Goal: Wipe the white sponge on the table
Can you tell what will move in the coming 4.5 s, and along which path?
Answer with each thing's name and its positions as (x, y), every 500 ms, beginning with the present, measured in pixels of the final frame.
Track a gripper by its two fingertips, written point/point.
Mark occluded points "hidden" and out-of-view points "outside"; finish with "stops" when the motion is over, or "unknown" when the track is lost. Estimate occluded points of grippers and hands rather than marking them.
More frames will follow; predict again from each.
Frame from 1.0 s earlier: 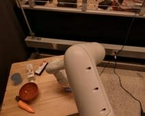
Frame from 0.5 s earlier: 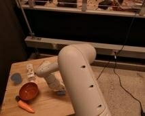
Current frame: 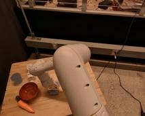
white sponge: (57, 89) (53, 87) hidden hidden hidden hidden hidden hidden hidden hidden
robot's right gripper: (52, 91)/(53, 90) (48, 88)/(49, 88) (50, 84)/(51, 84) (53, 79)/(54, 79) (53, 76)/(54, 75) (51, 73)/(52, 73) (52, 73)/(53, 73) (56, 70)/(57, 70) (58, 71)/(59, 71) (59, 71)/(60, 70)

